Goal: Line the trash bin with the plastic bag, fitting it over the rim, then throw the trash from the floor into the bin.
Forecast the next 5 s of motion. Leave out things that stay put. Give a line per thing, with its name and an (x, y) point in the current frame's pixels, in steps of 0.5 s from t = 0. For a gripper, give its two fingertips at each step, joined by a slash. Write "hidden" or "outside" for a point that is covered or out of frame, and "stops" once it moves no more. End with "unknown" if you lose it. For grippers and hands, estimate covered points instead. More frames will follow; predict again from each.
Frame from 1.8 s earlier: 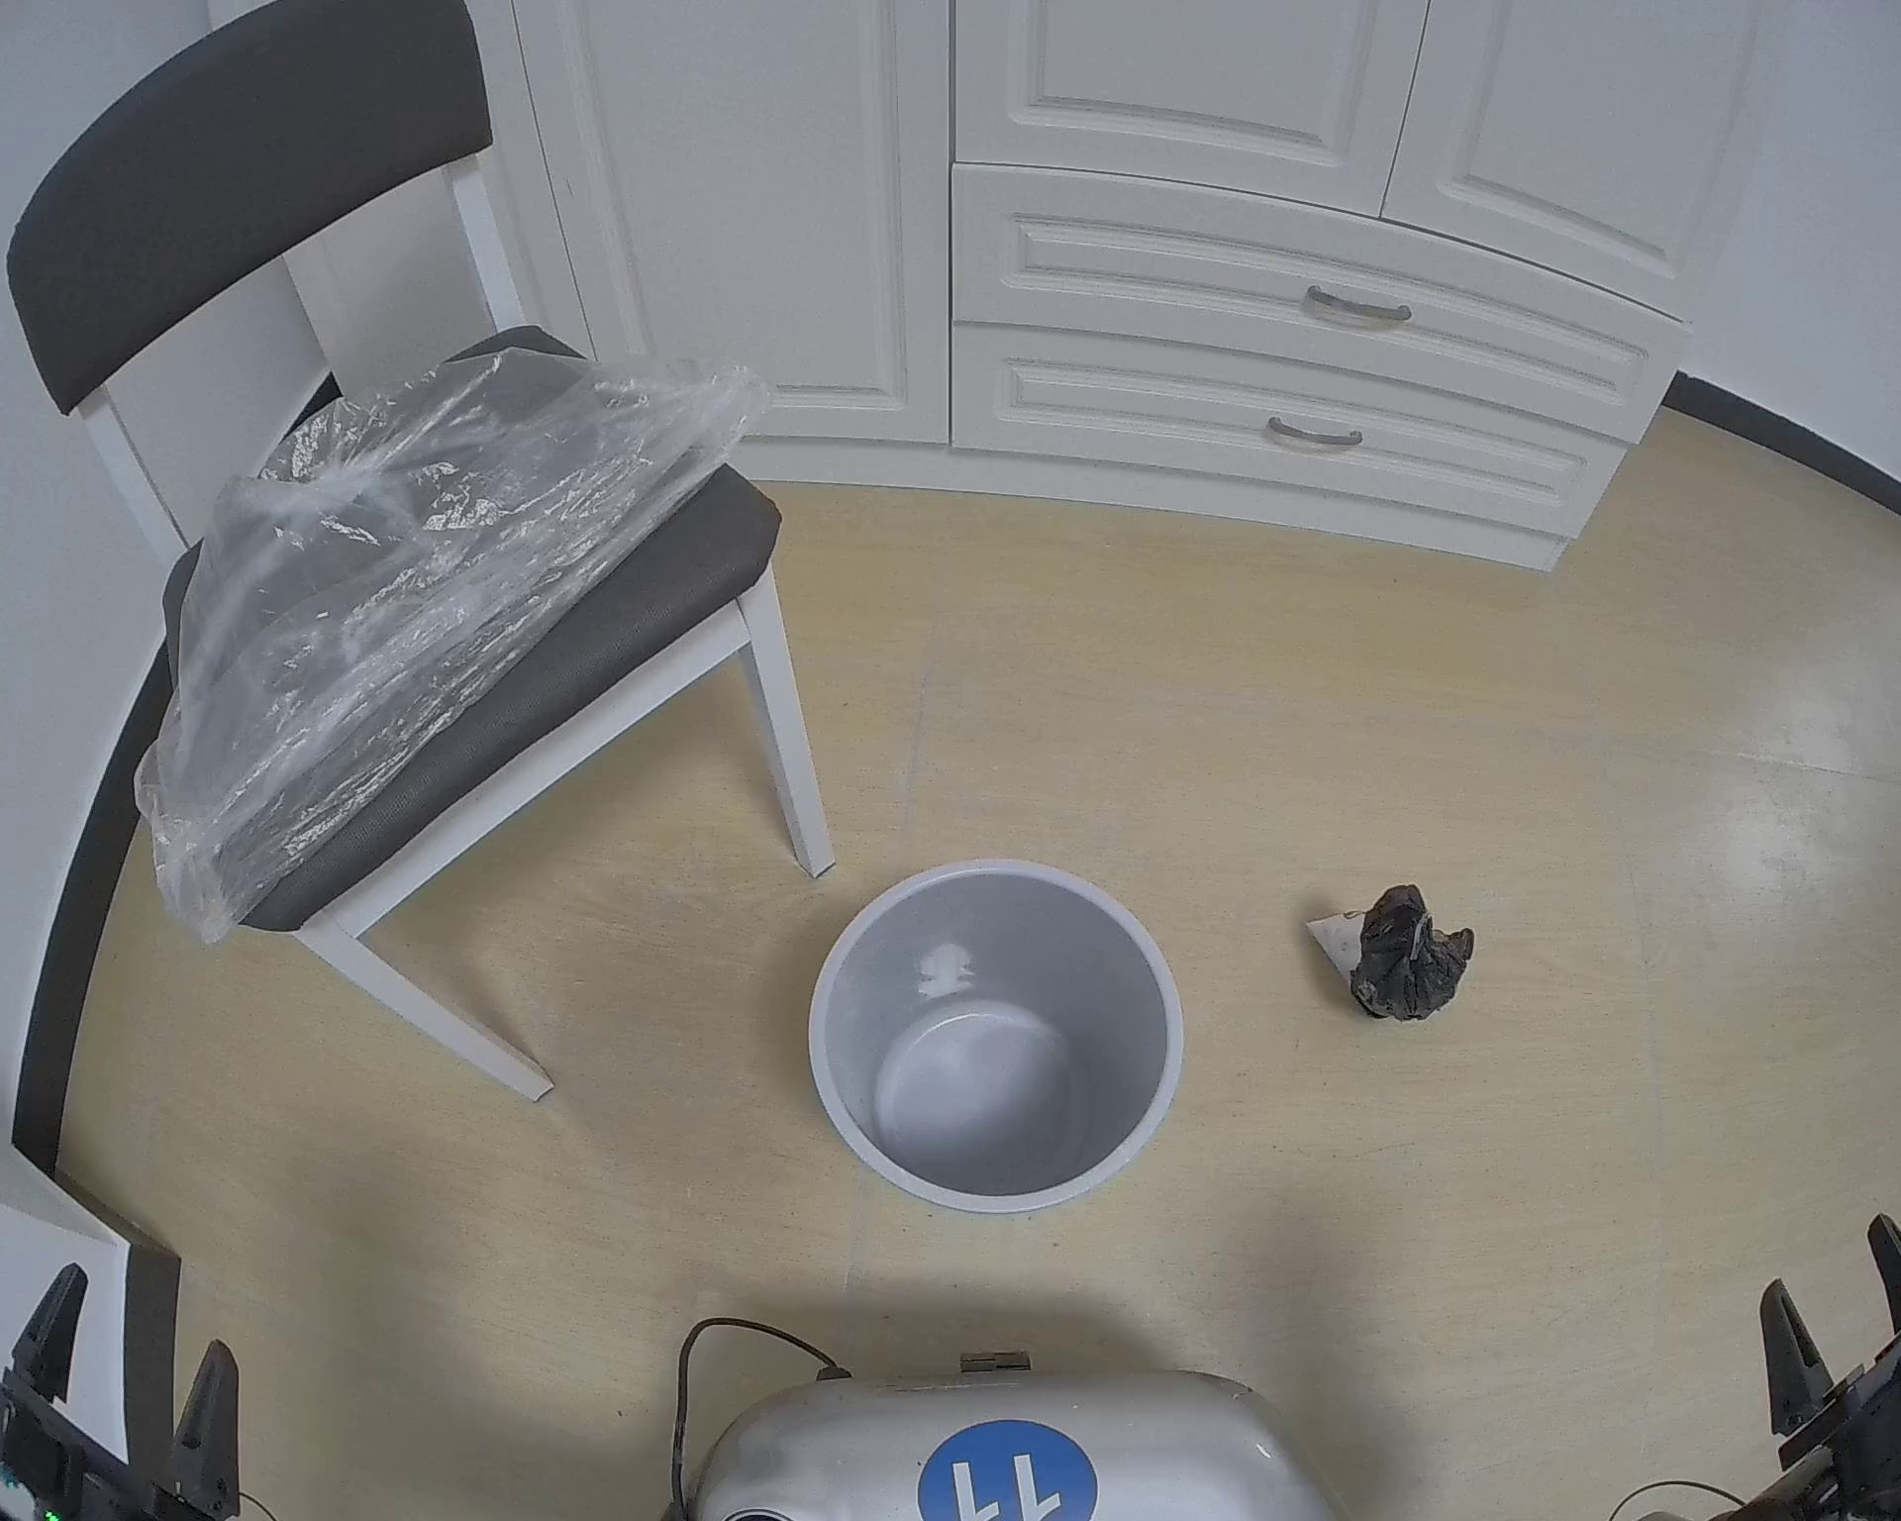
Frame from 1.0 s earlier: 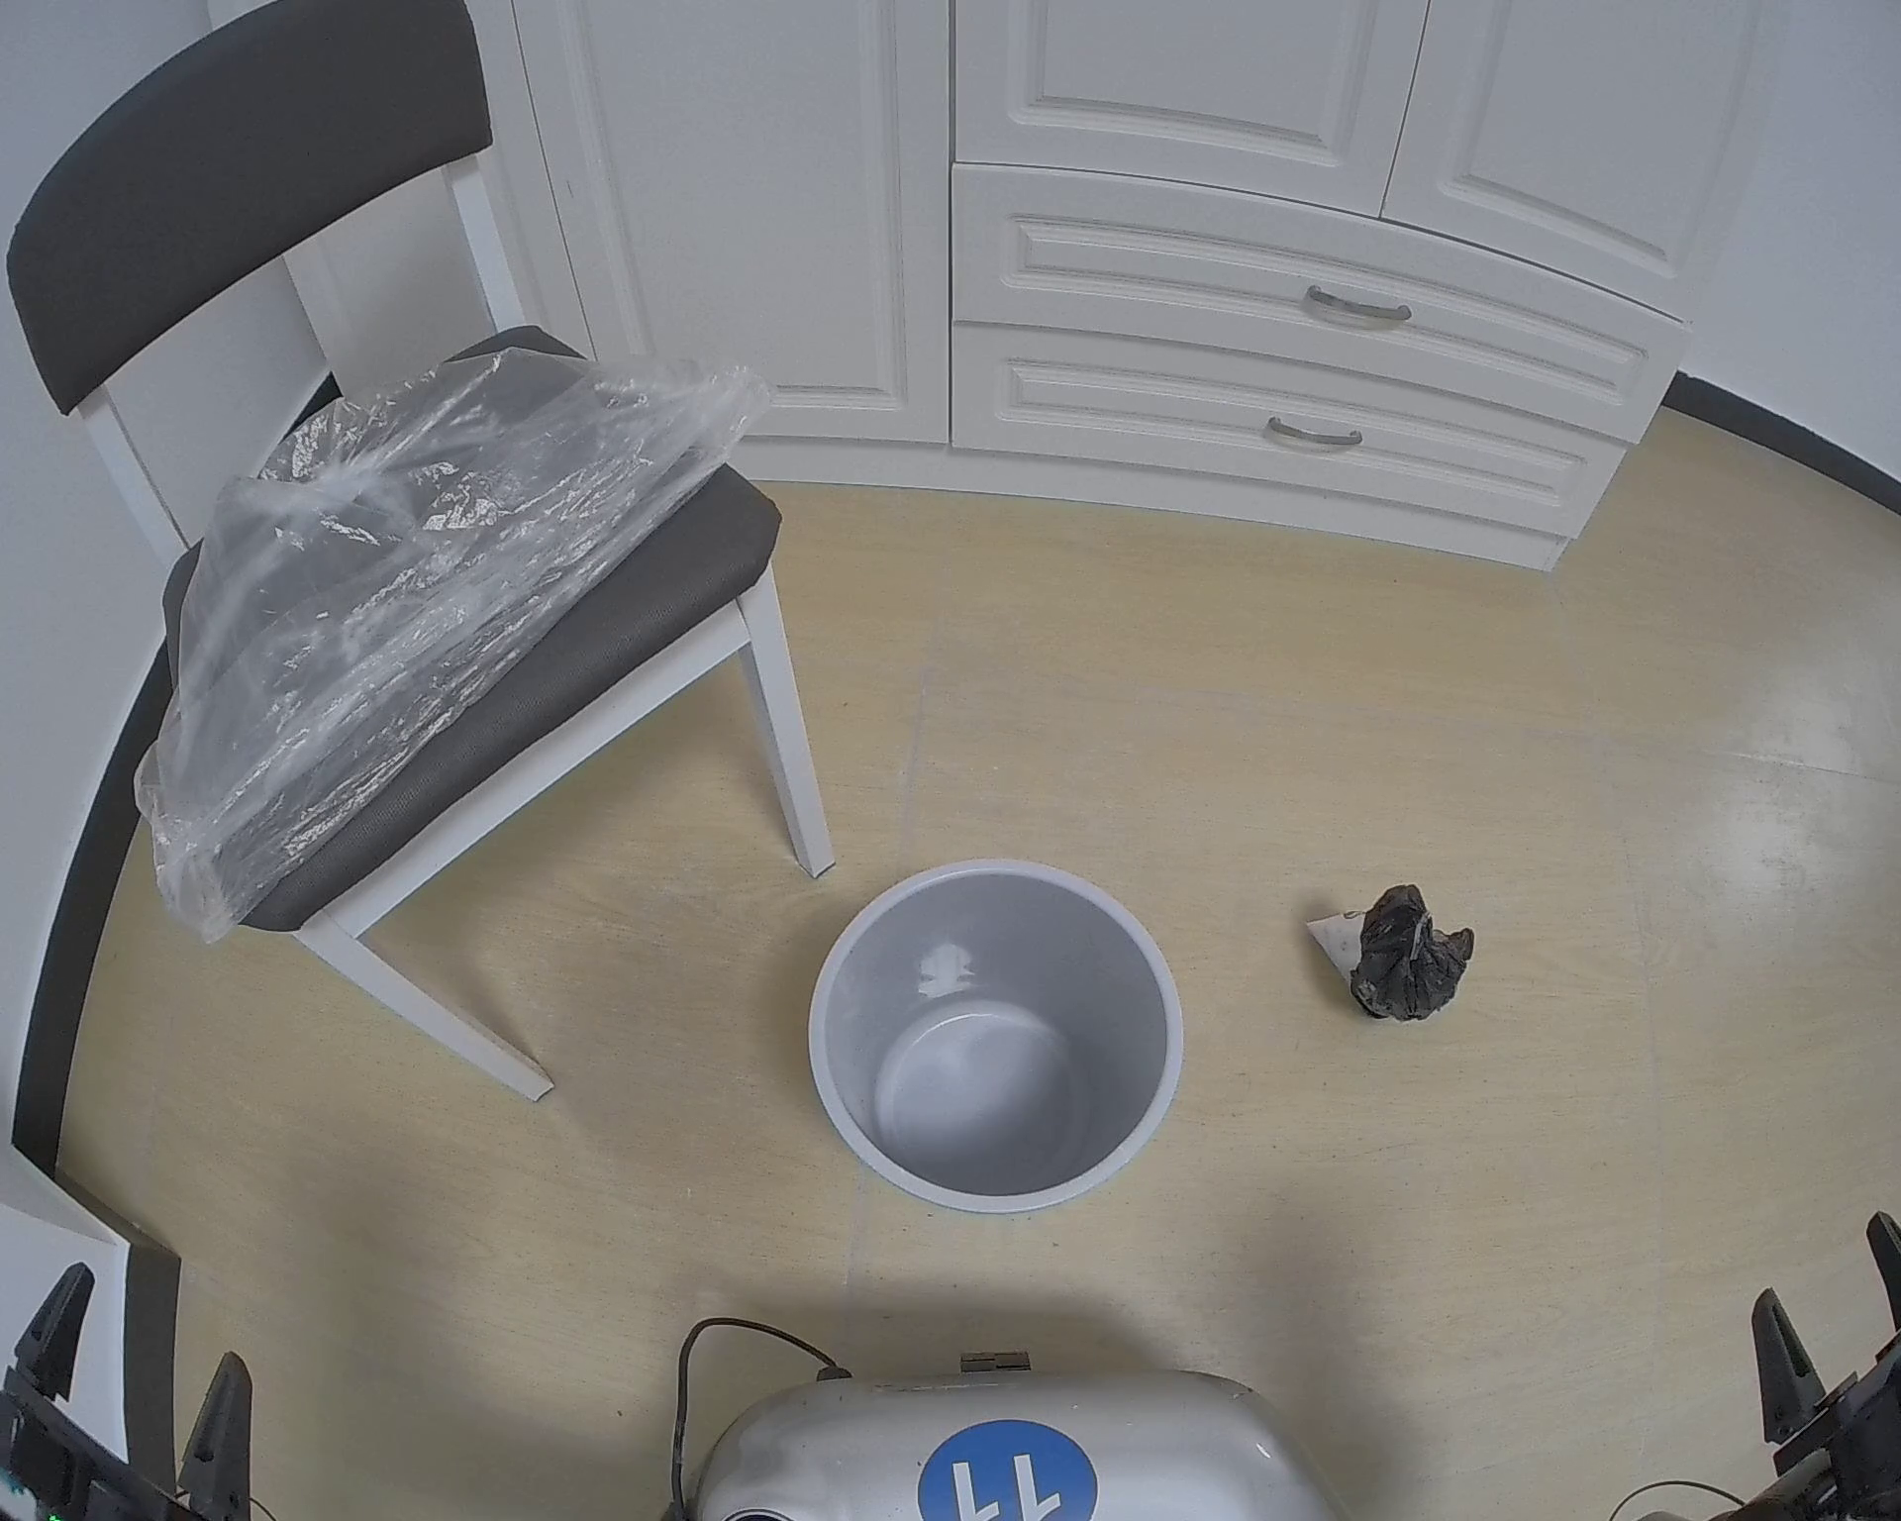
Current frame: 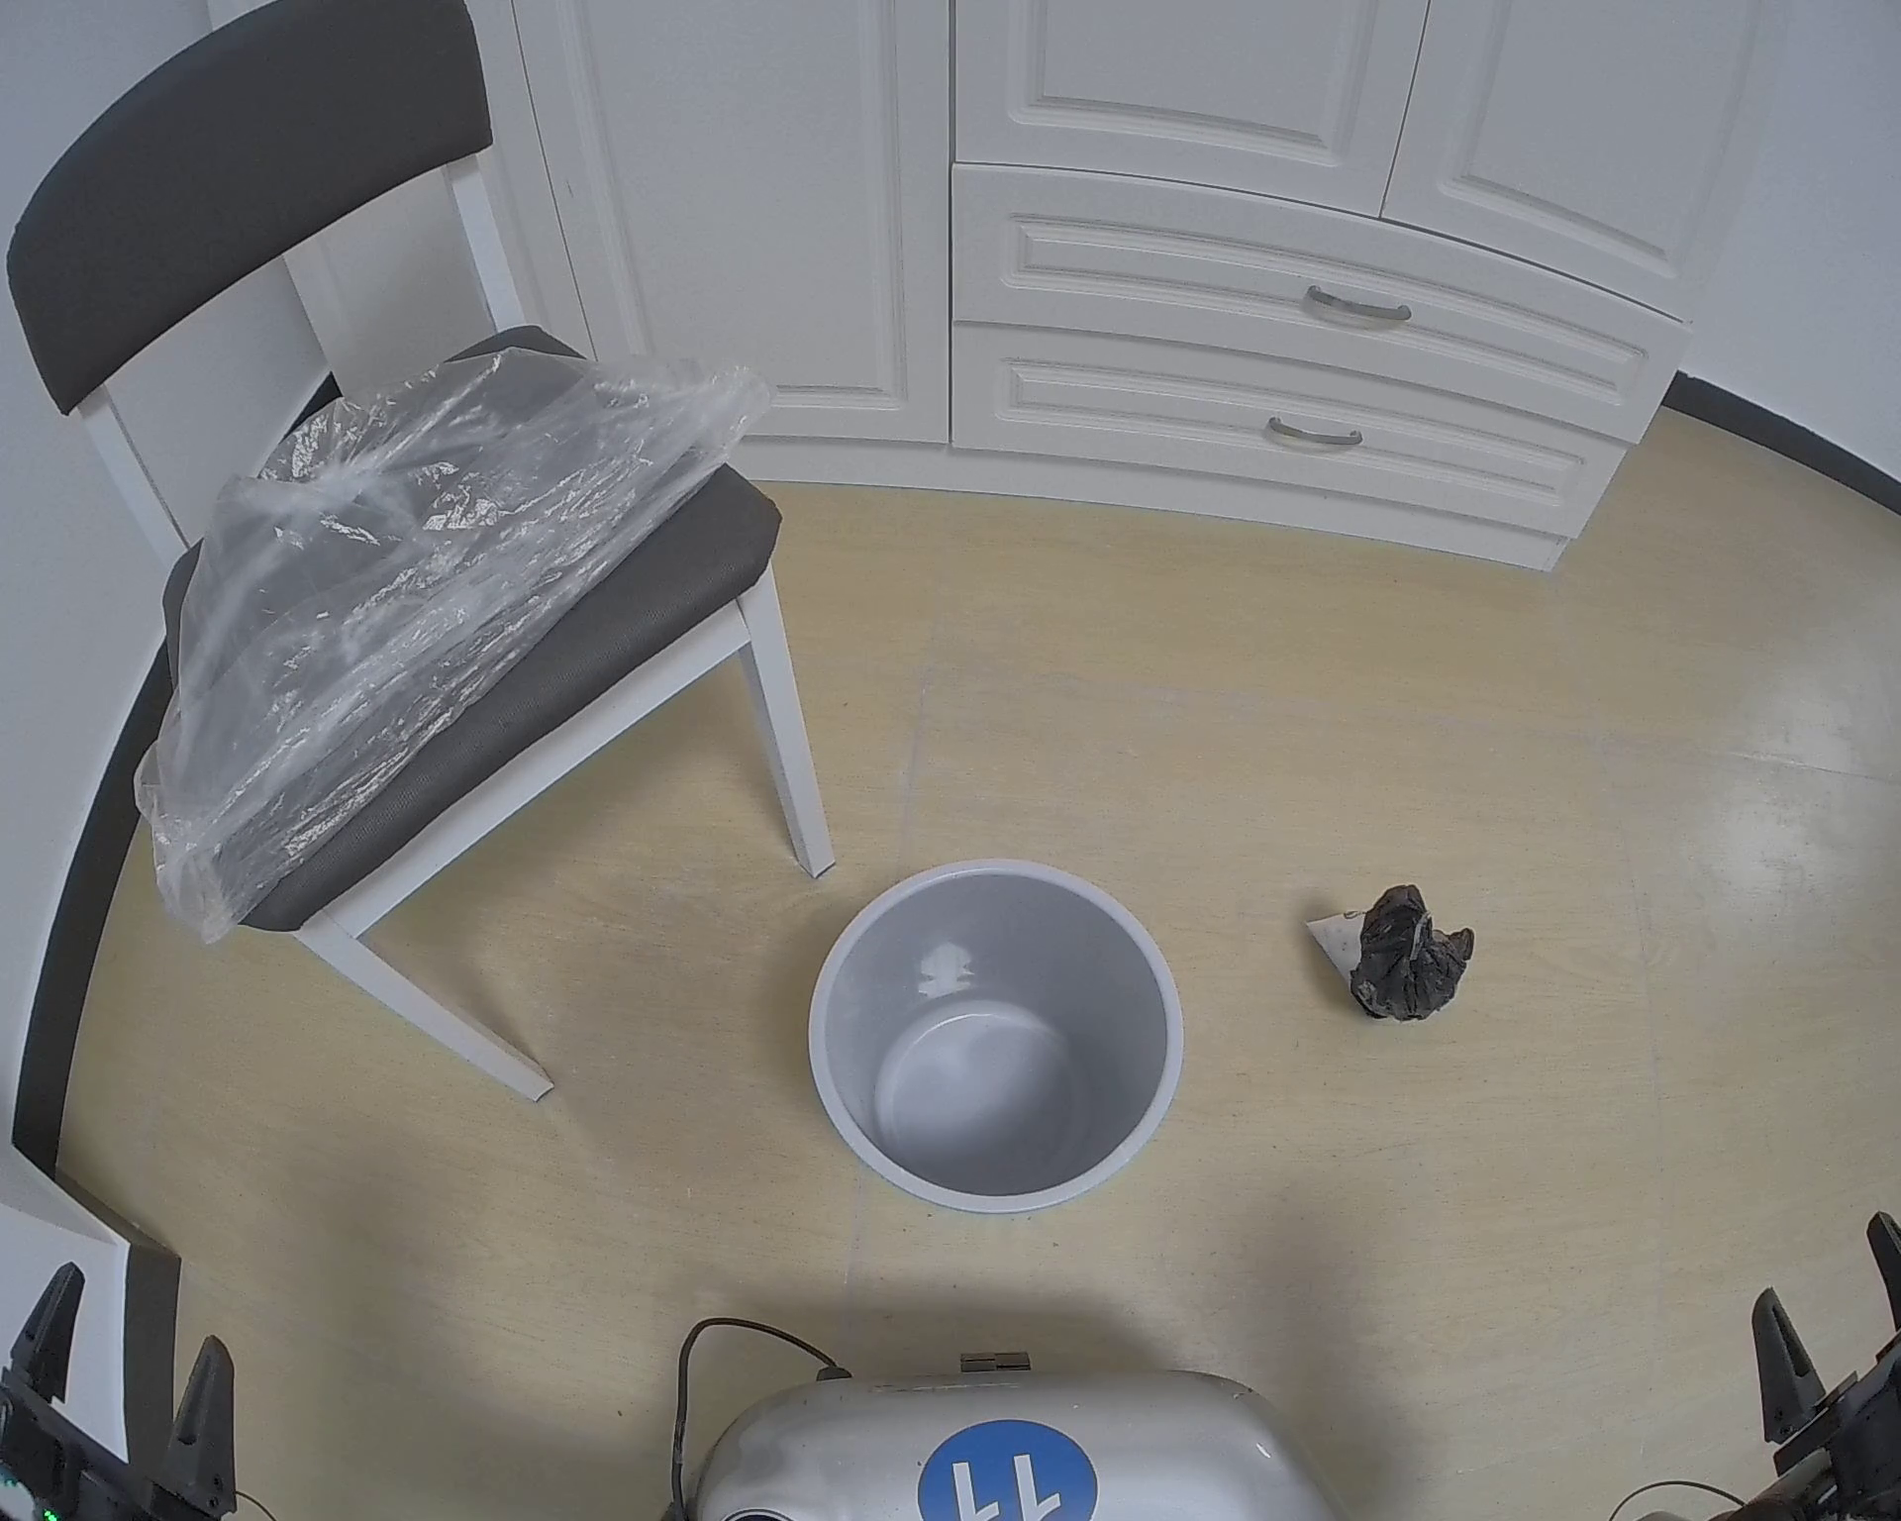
robot's left gripper: (79, 1273)/(214, 1339) (77, 1270)/(214, 1339) (0, 1206)/(100, 1267) outside outside/(68, 948) (6, 864)/(152, 943) (82, 838)/(226, 908) (74, 817)/(215, 871) (38, 763)/(178, 789) (52, 785)/(189, 810) (34, 781)/(170, 794)
robot's right gripper: (1769, 1296)/(1873, 1223) (1768, 1297)/(1874, 1221) (1892, 1178)/outside outside (1893, 715)/outside (1884, 717)/outside (1899, 691)/outside (1899, 664)/outside outside stops

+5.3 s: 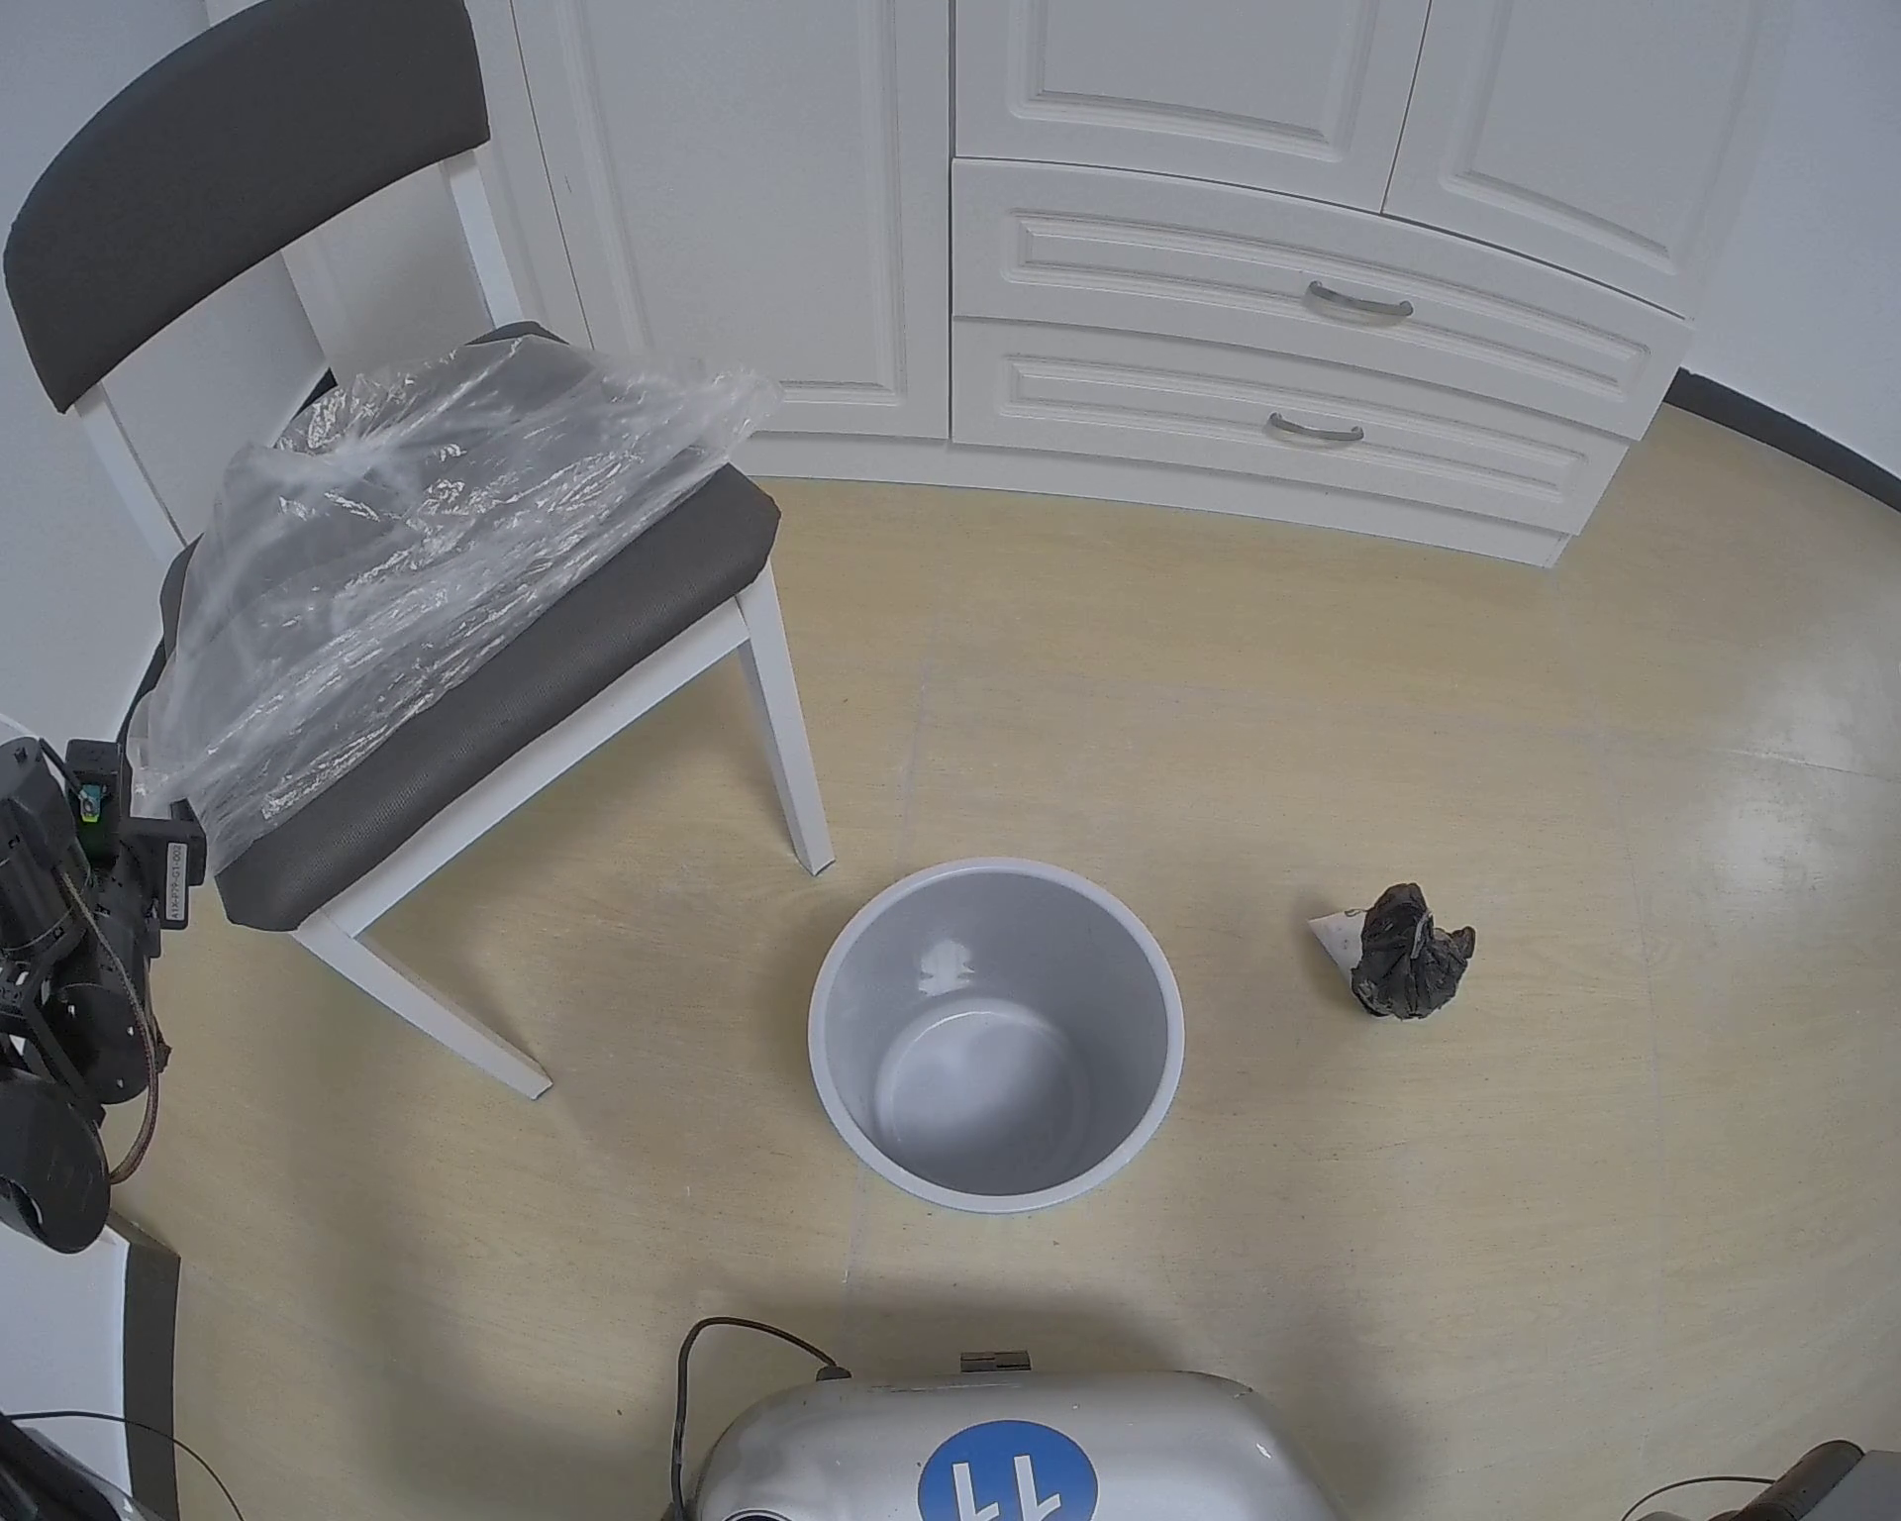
clear plastic bag: (413, 564) (421, 556) (429, 548) (478, 526) (594, 522) (700, 612) (755, 732) (810, 852) (792, 918) (731, 908) (707, 885)
robot's left gripper: (30, 791)/(166, 803) (91, 802)/(101, 803) (85, 757)/(93, 757) (237, 647)/(247, 646) (447, 580)/(458, 579) (606, 676)/(620, 678) (601, 695)/(615, 700) (604, 740)/(619, 748) (579, 732)/(594, 741) (504, 716)/(517, 726) (485, 703)/(497, 713)
robot's right gripper: outside outside (1897, 662)/outside (1722, 549)/(1820, 604) (1468, 715)/(1611, 721) (1328, 887)/(1512, 830) (1307, 904)/(1493, 848) (1343, 903)/(1517, 861) (1293, 1035)/(1458, 977) (1238, 1000)/(1394, 980) (1175, 986)/(1332, 982)

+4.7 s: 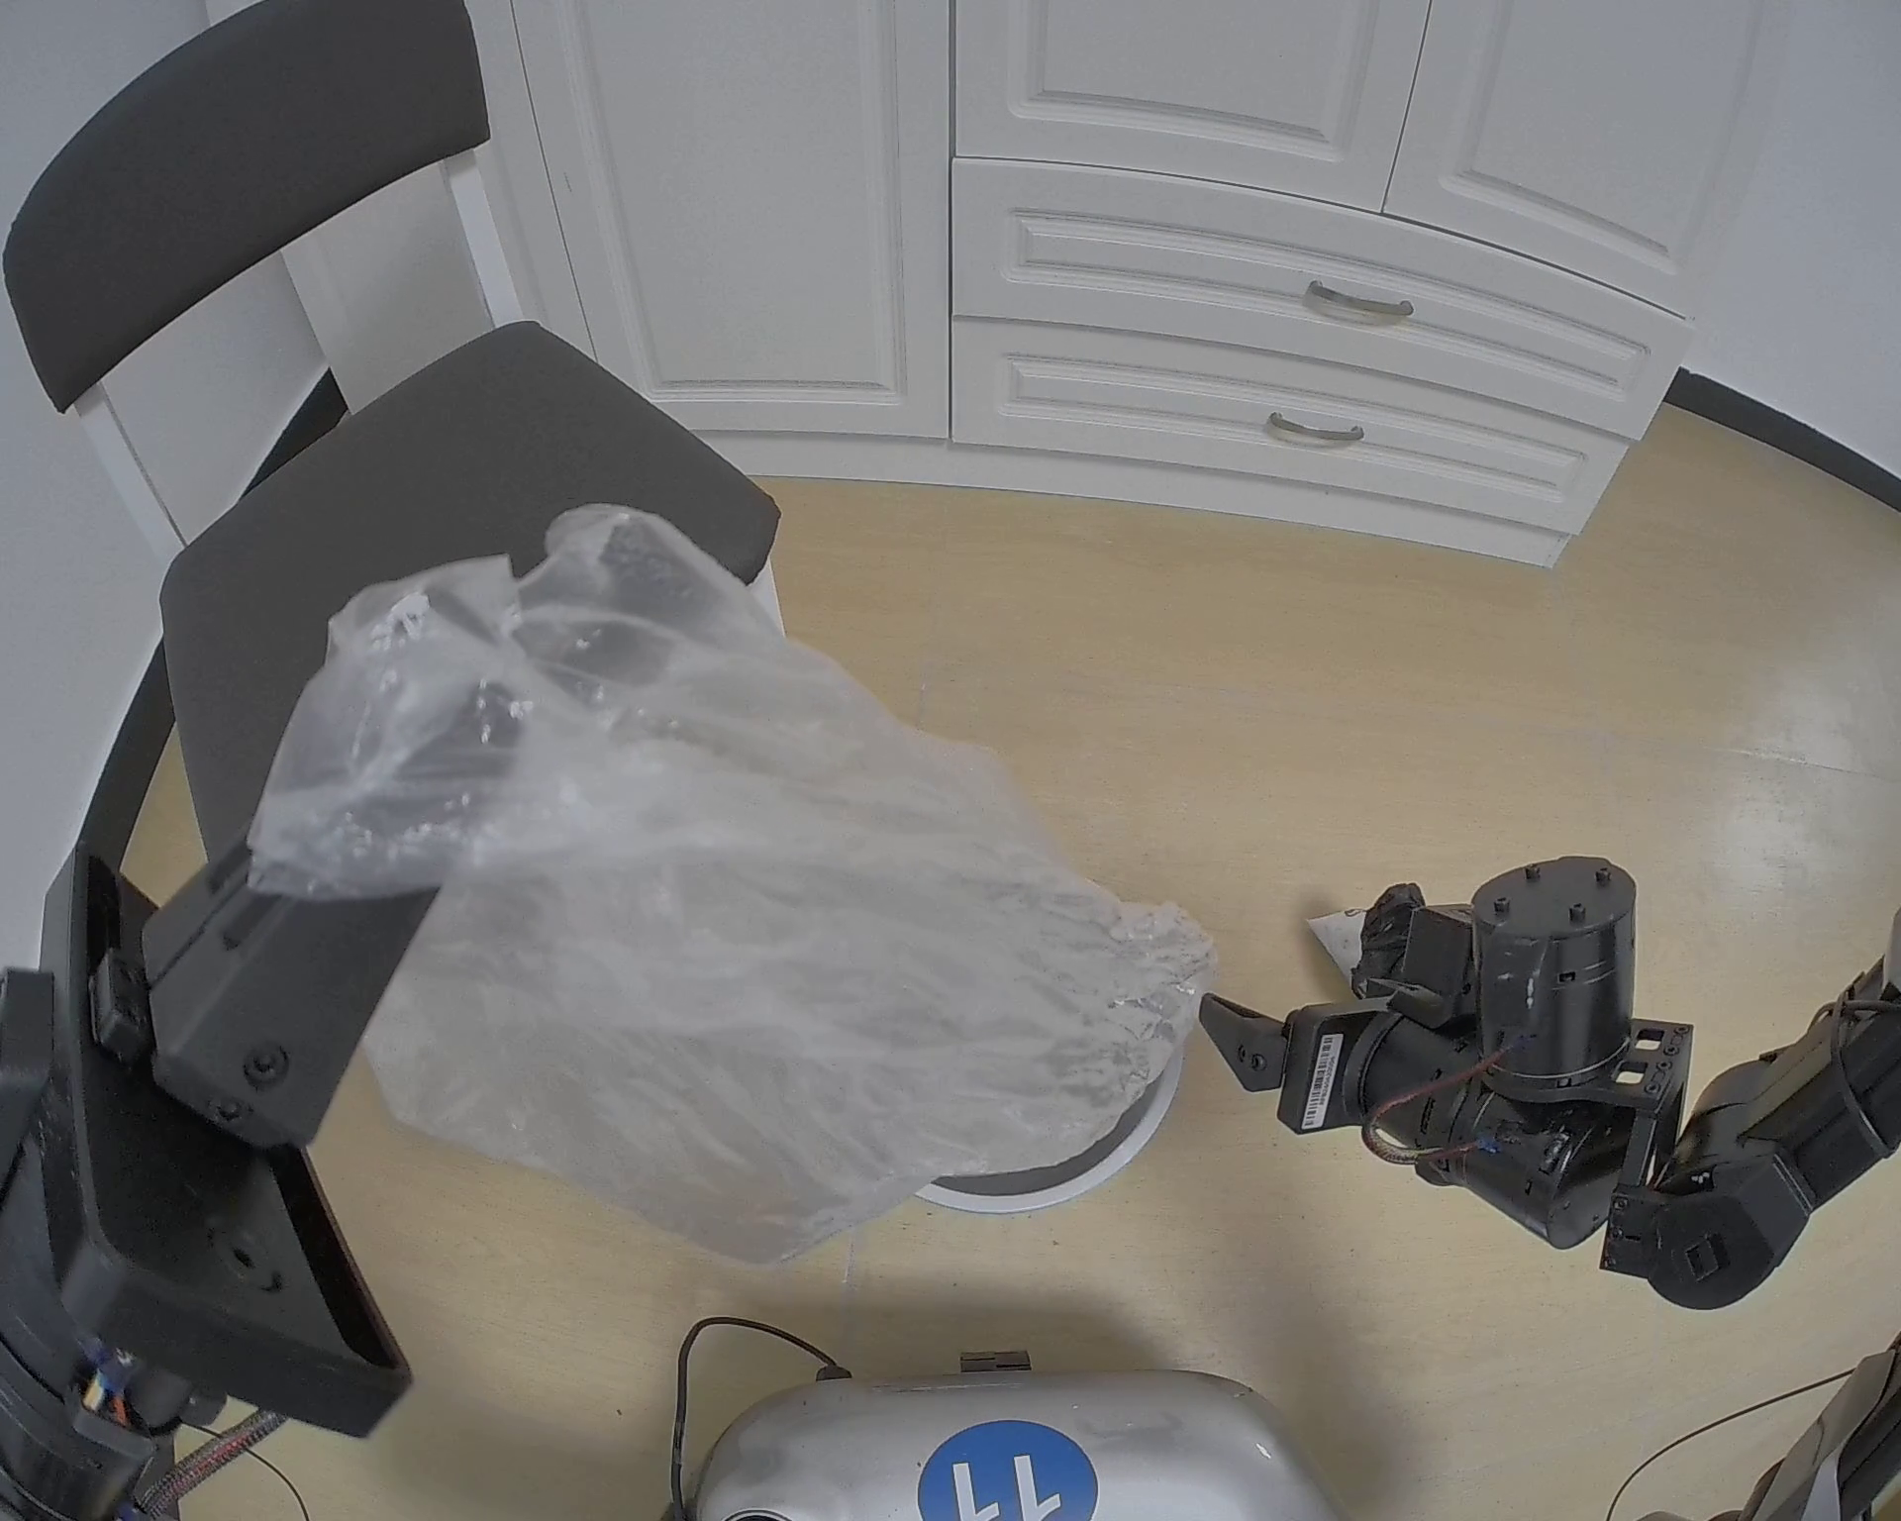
clear plastic bag: (713, 900) (702, 875) (682, 881) (655, 880) (636, 856) (618, 827) (591, 801) (593, 789) (604, 782) (637, 788) (751, 834)
robot's left gripper: (487, 704)/(499, 713) (487, 707)/(499, 716) (473, 675)/(485, 684) (417, 596)/(426, 602) (368, 549)/(375, 553) (370, 555)/(376, 559) (286, 405)/(288, 402) (314, 414)/(317, 412) (313, 412)/(315, 410) (348, 448)/(351, 448) (470, 574)/(480, 579)
robot's right gripper: (1215, 1003)/(1371, 989) (1154, 937)/(1309, 944) (1075, 1016)/(1210, 1019) (1073, 1110)/(1187, 1086) (1045, 1144)/(1161, 1124) (1029, 1064)/(1142, 1076) (1022, 1069)/(1136, 1080) (1022, 1070)/(1136, 1081) (1051, 1076)/(1114, 1081) (1097, 1048)/(1104, 1048) (1163, 1000)/(1170, 998)

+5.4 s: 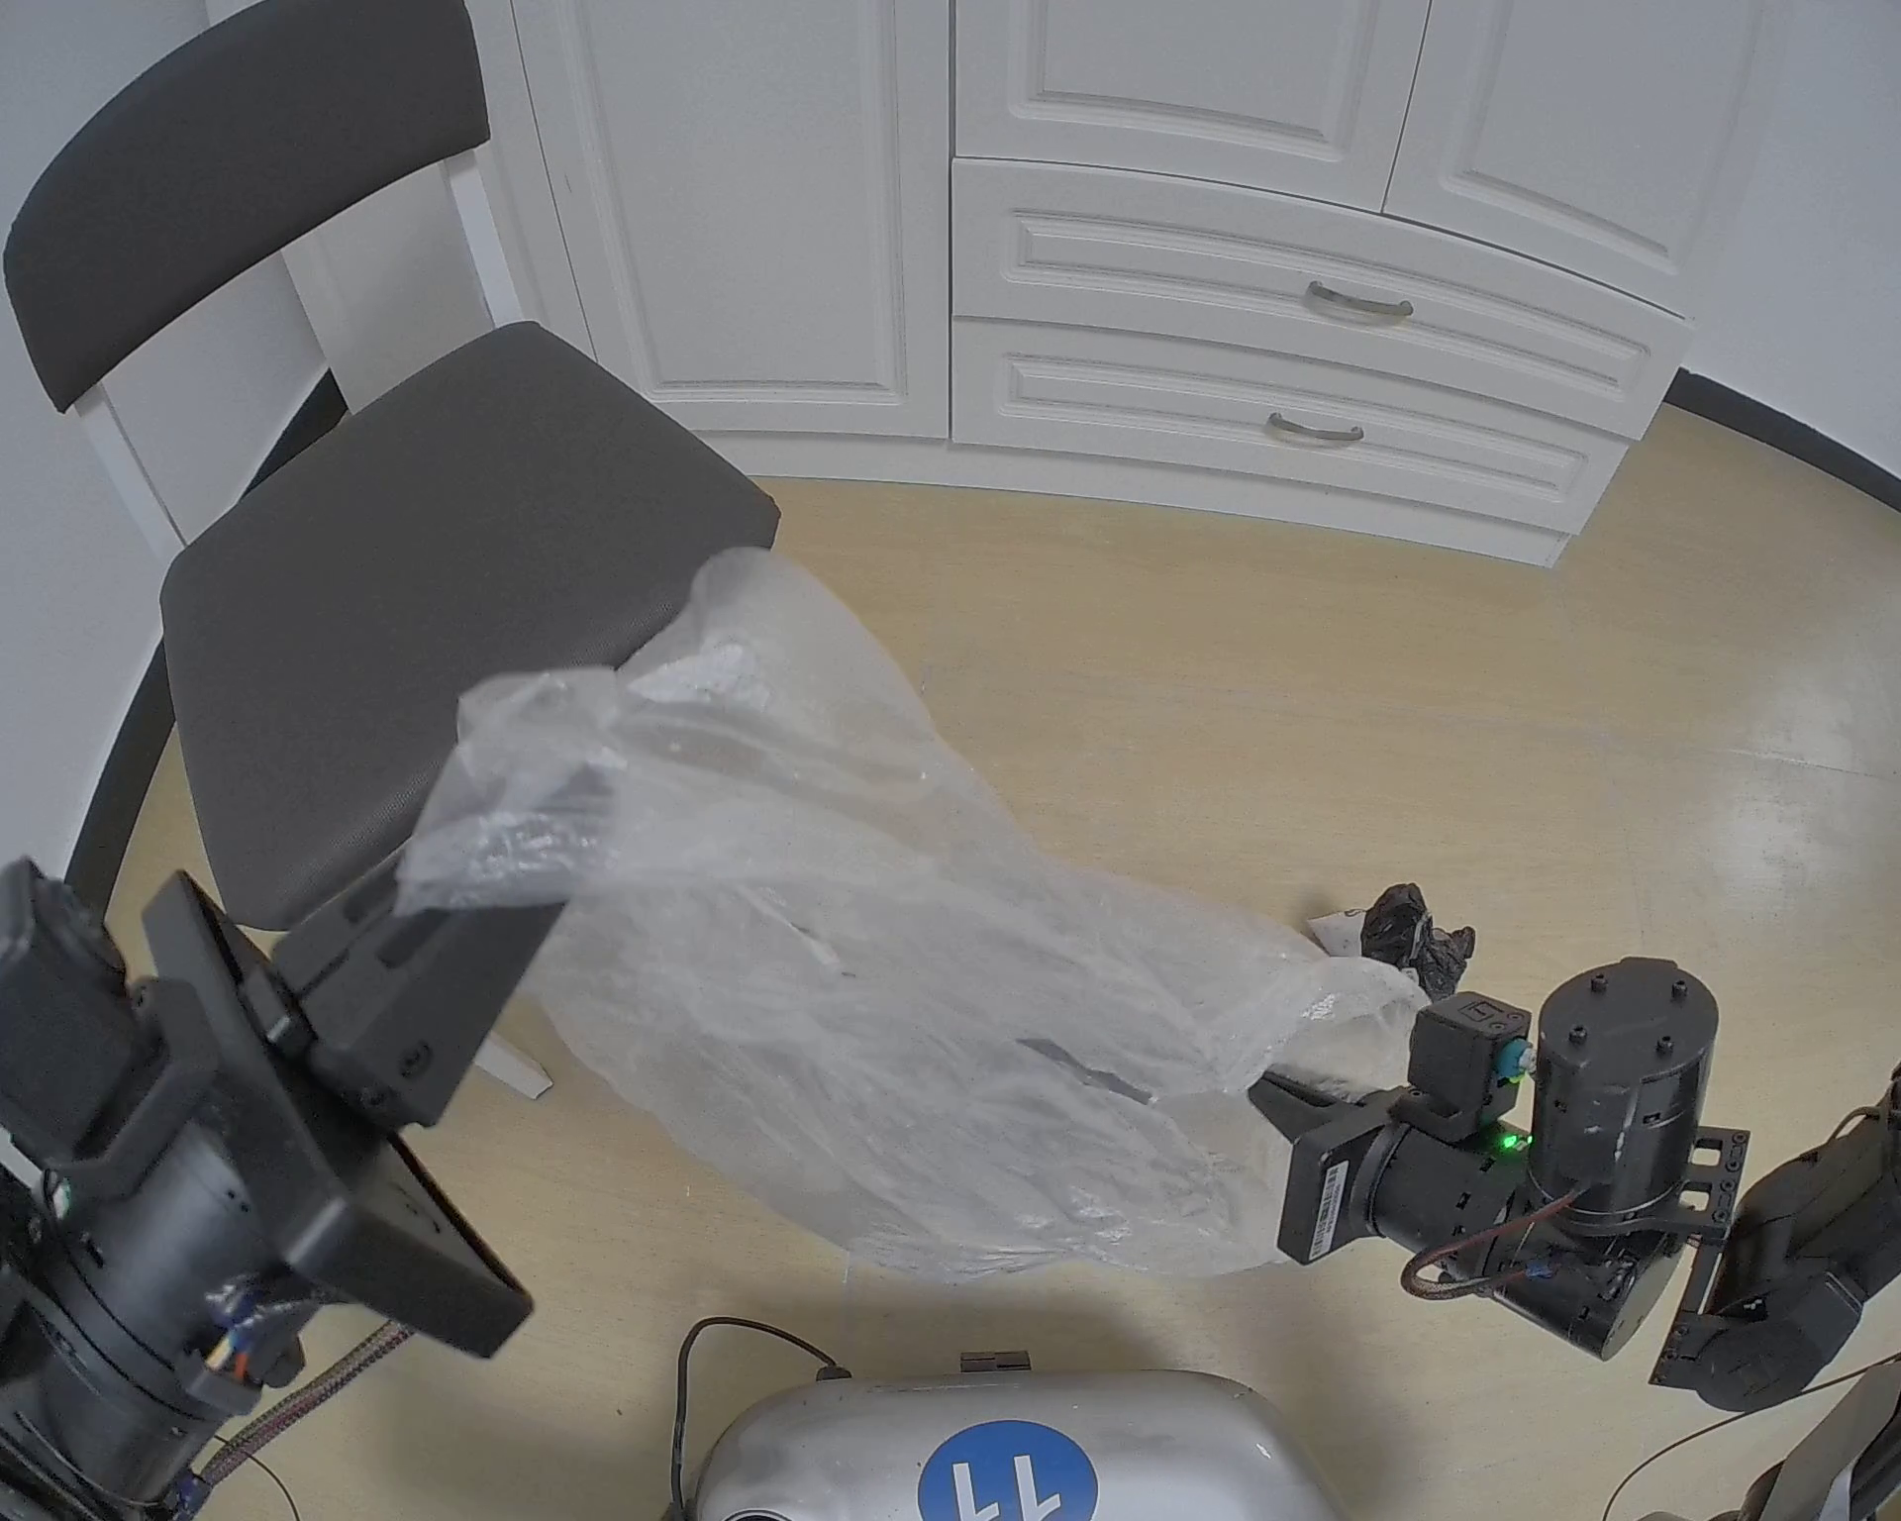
clear plastic bag: (891, 962) (1005, 1039) (1019, 972) (1002, 951) (980, 971) (990, 1031) (994, 1085) (980, 1091) (980, 1091) (992, 1114) (1009, 1118)
robot's left gripper: (583, 790)/(597, 799) (607, 961)/(621, 970) (521, 1001)/(534, 1010) (407, 991)/(419, 999) (359, 965)/(370, 972) (368, 994)/(380, 1002) (389, 1035)/(400, 1043) (364, 1016)/(374, 1024) (363, 1016)/(374, 1023) (365, 1030)/(375, 1038) (411, 1045)/(421, 1053)
robot's right gripper: (1256, 1083)/(1264, 1080) (1335, 1015)/(1344, 1011) (1401, 889)/(1410, 885) (1499, 910)/(1507, 905) (1543, 959)/(1552, 952) (1554, 1026)/(1563, 1018) (1550, 1073)/(1557, 1064) (1577, 1067)/(1585, 1058) (1585, 1060)/(1593, 1051) (1602, 1069)/(1609, 1061) (1593, 1054)/(1600, 1046)

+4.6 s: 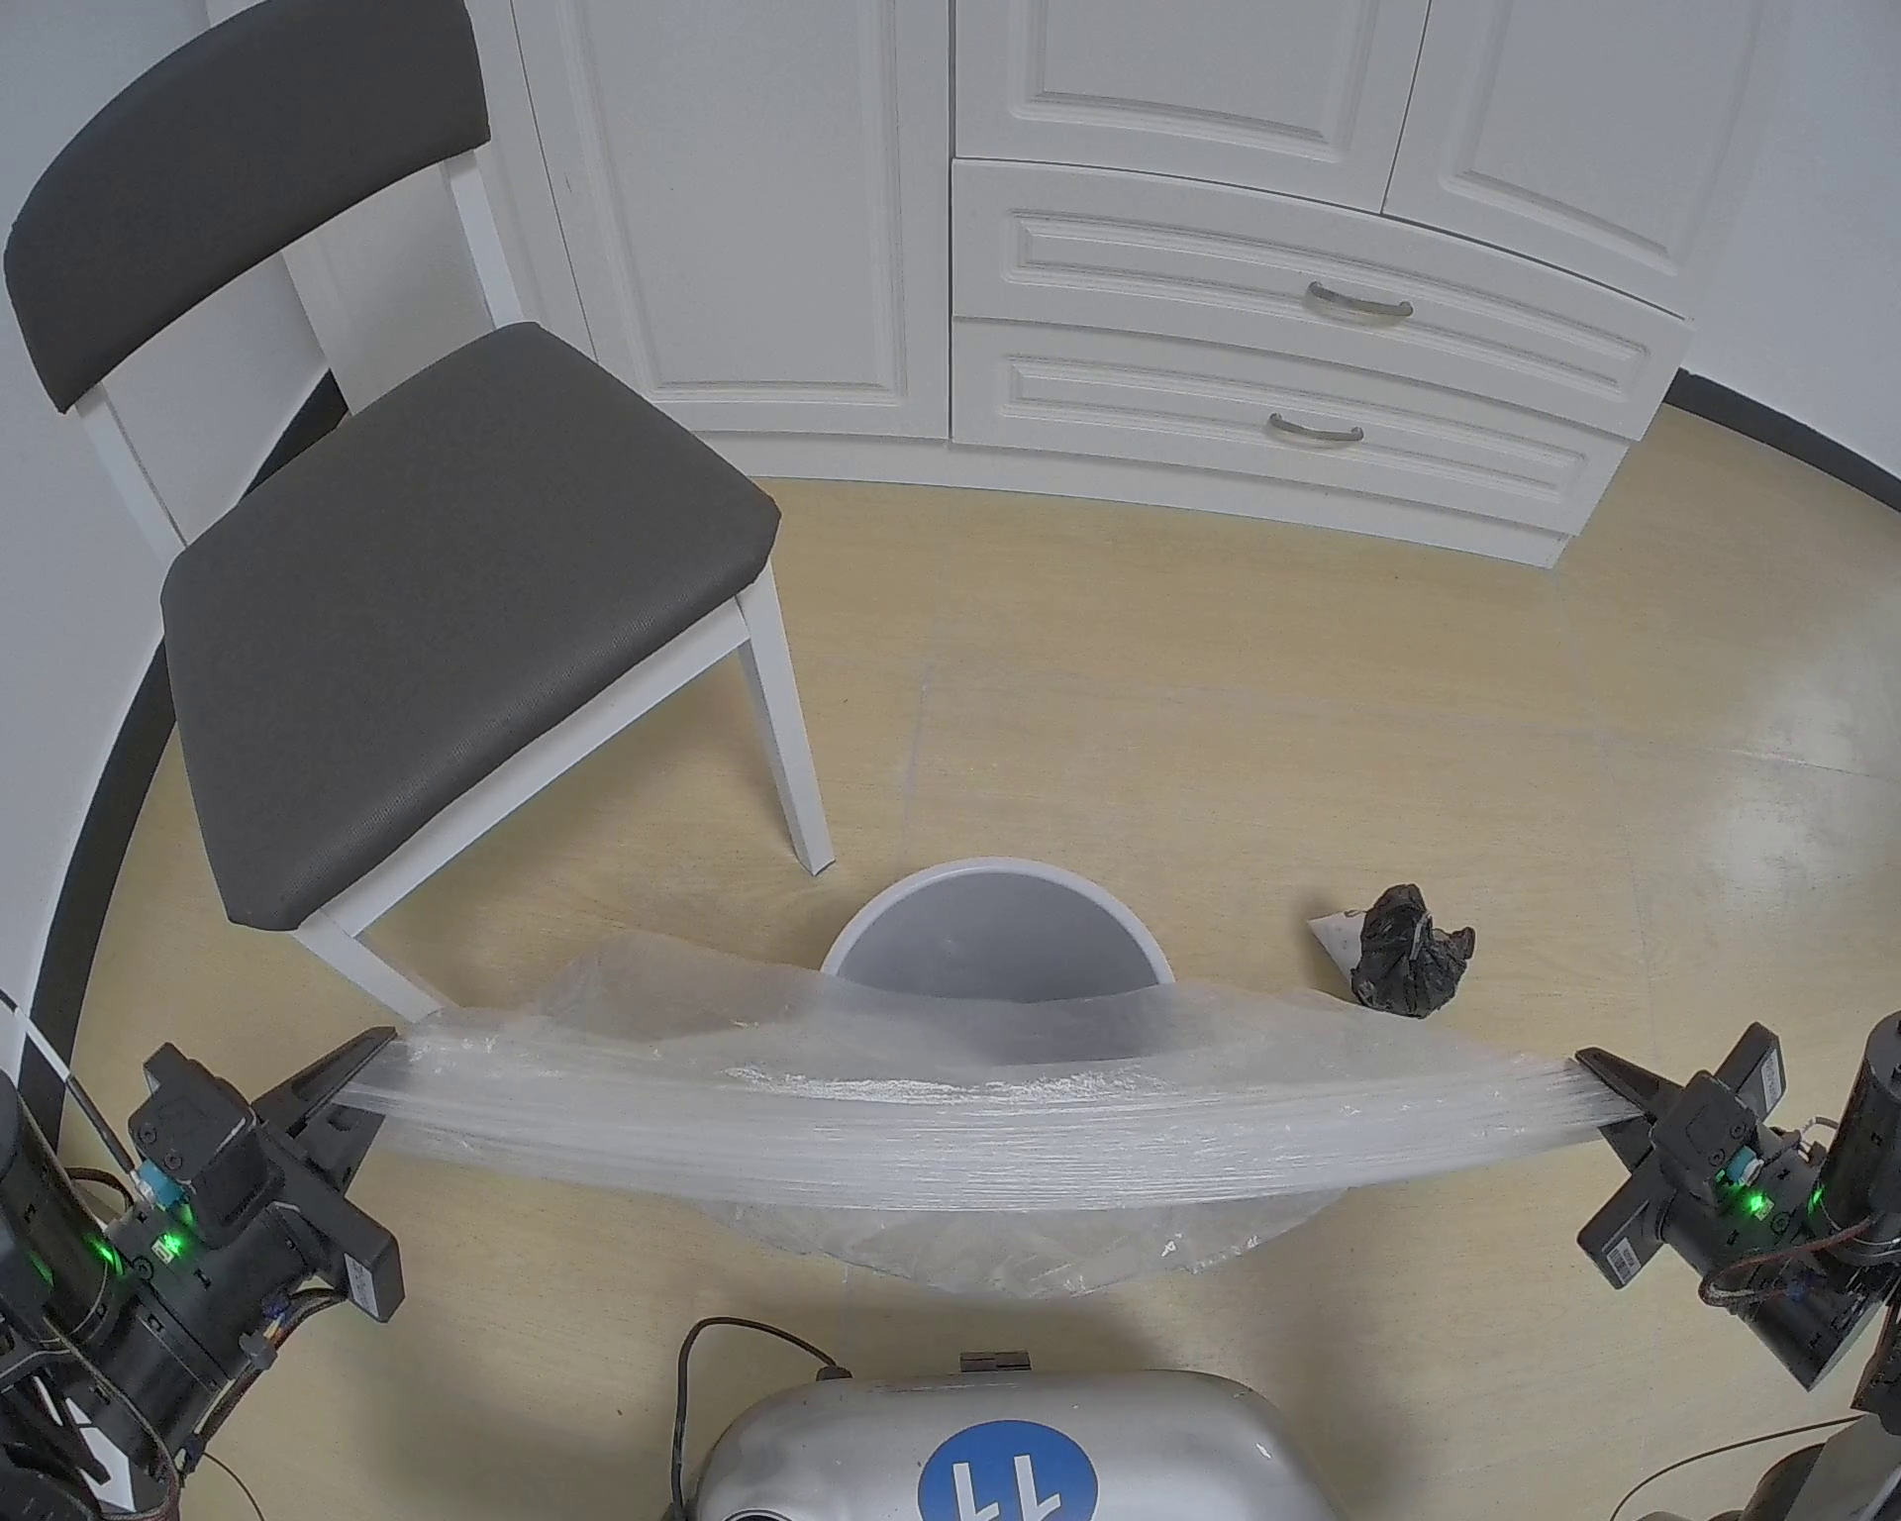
clear plastic bag: (995, 1120) (1013, 1117) (1031, 1114) (1032, 1050) (1022, 1004) (974, 994) (924, 976) (940, 973) (997, 999) (1012, 1017) (1000, 1016)
robot's left gripper: (364, 1030)/(374, 1037) (435, 1048)/(446, 1055) (553, 990)/(565, 997) (737, 909)/(750, 910) (826, 869)/(838, 867) (816, 882)/(826, 880) (748, 830)/(758, 828) (729, 815)/(738, 812) (864, 874)/(873, 871) (836, 887)/(844, 885) (698, 892)/(706, 891)
robot's right gripper: (1603, 1068)/(1610, 1060) (1580, 1054)/(1588, 1046) (1502, 1065)/(1510, 1056) (1336, 1012)/(1346, 1004) (1126, 1034)/(1136, 1029) (1050, 996)/(1060, 993) (1026, 869)/(1034, 869) (1050, 890)/(1058, 889) (1150, 912)/(1158, 911) (1164, 931)/(1171, 929) (1289, 931)/(1296, 928)

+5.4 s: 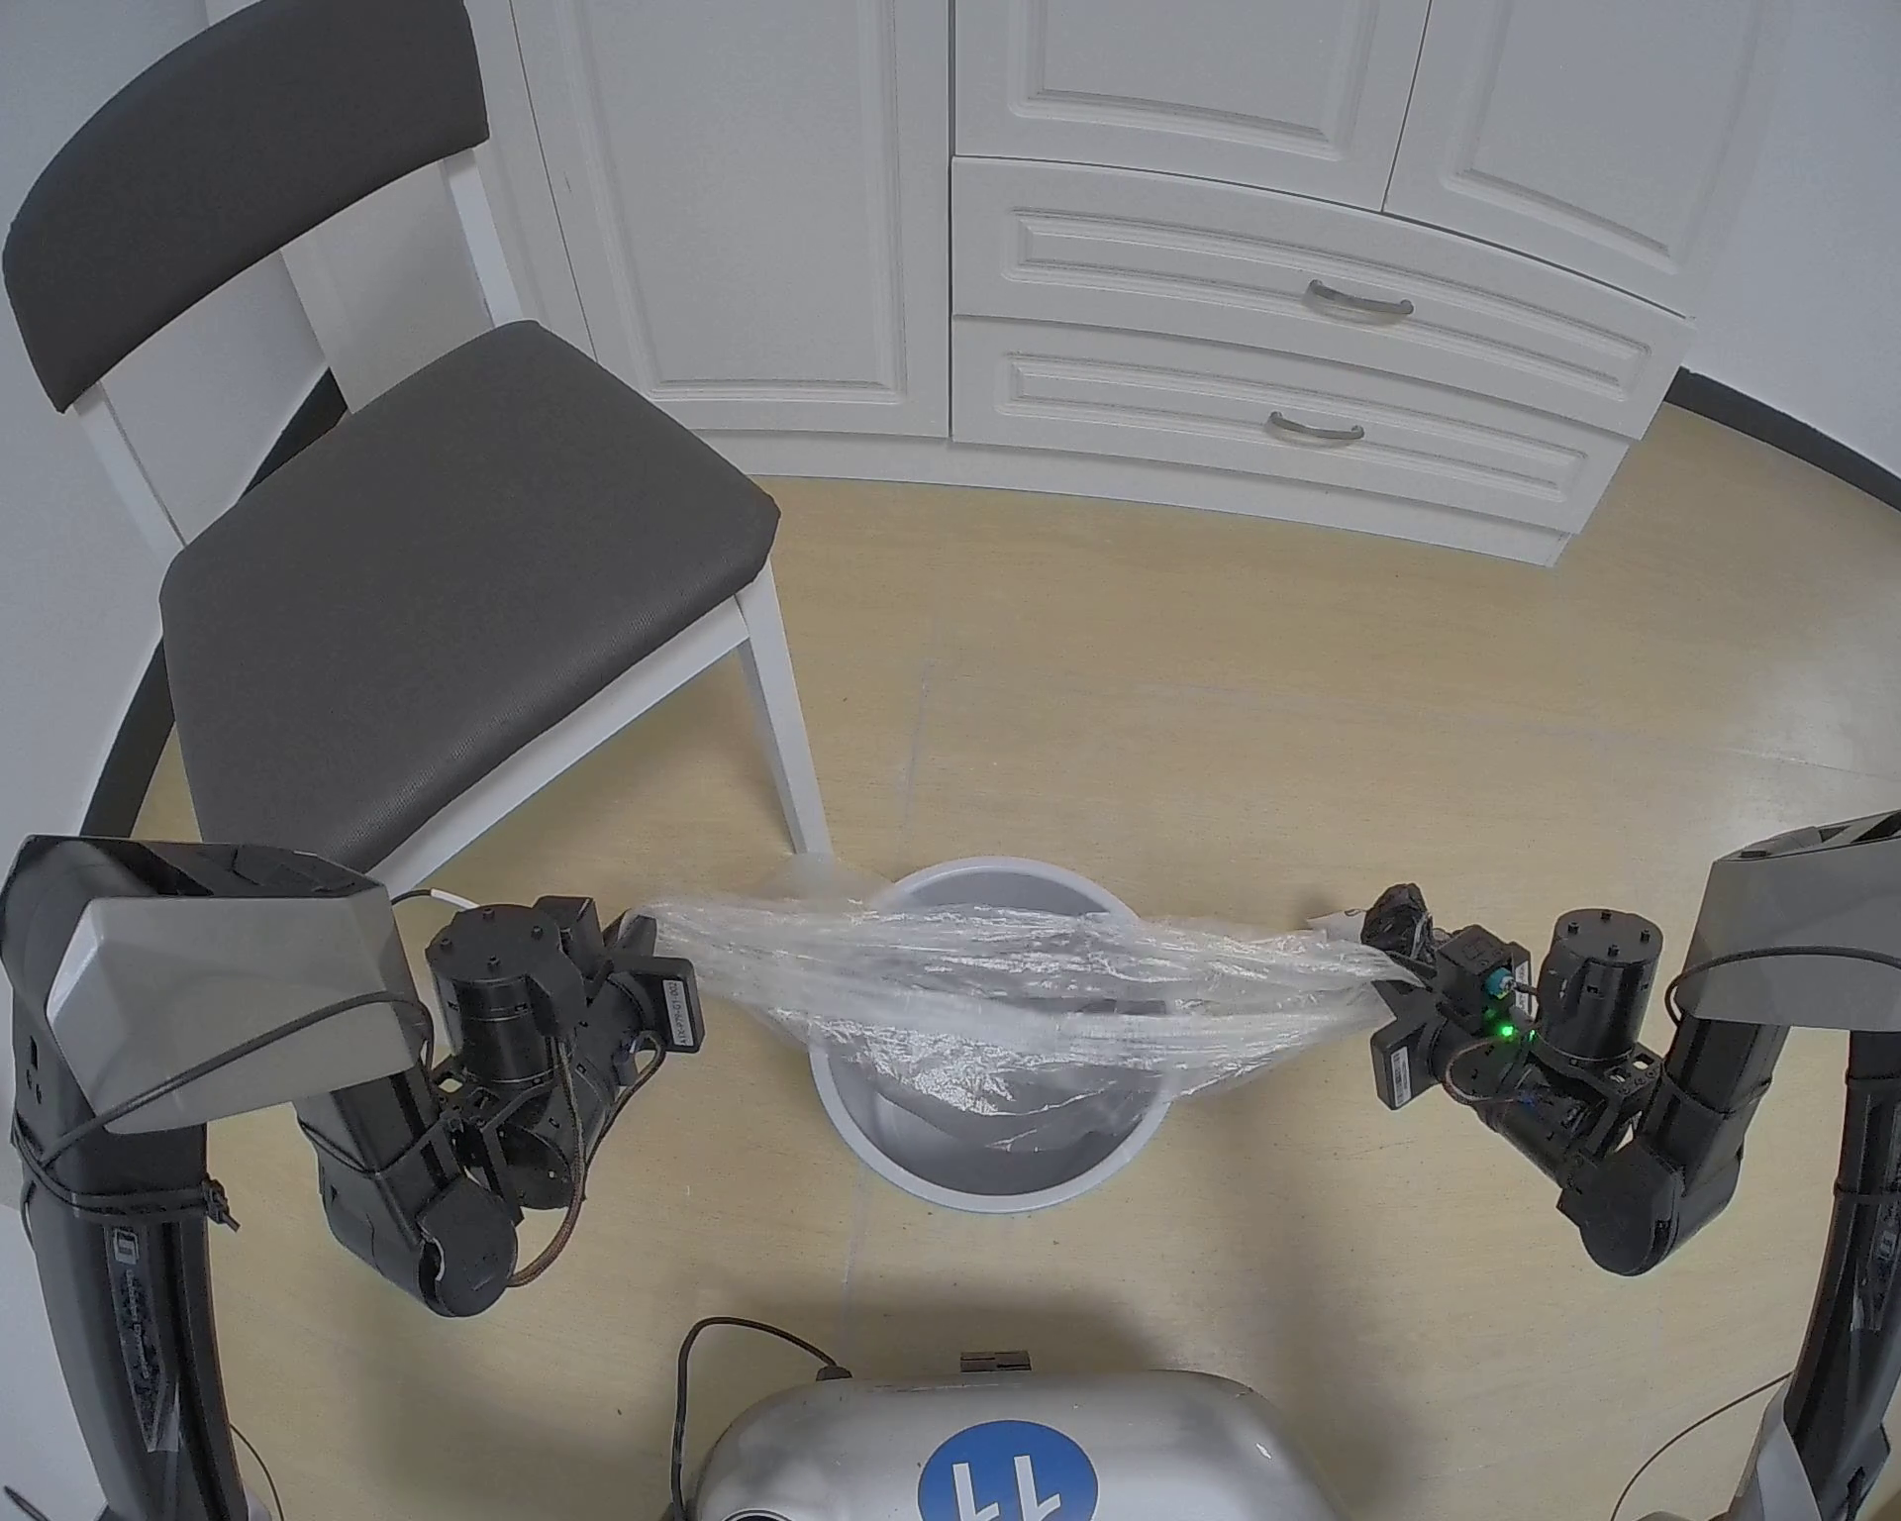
clear plastic bag: (1004, 1004) (1013, 1025) (1013, 1083) (1013, 1141) (1008, 1123) (1006, 1109) (1005, 1095) (1003, 1085) stops
robot's left gripper: (635, 922)/(643, 922) (639, 954)/(647, 955) (635, 1029)/(643, 1032) (615, 1139)/(623, 1143) (624, 1128)/(631, 1132) (614, 1041)/(622, 1043) (656, 1078)/(664, 1080) (657, 1078)/(664, 1081) (654, 1077)/(662, 1080) (629, 1077)/(680, 1094) (576, 1066)/(718, 1120)
robot's right gripper: (1376, 966)/(1383, 962) (1385, 1033)/(1391, 1029) (1401, 1126)/(1406, 1121) (1397, 1231)/(1402, 1225) (1379, 1232)/(1384, 1226) (1328, 1100)/(1333, 1095) (1347, 1104)/(1352, 1099) (1307, 1167)/(1393, 1070) (1296, 1177)/(1392, 1039) (1194, 1108)/(1343, 992) (1116, 1078)/(1255, 939)

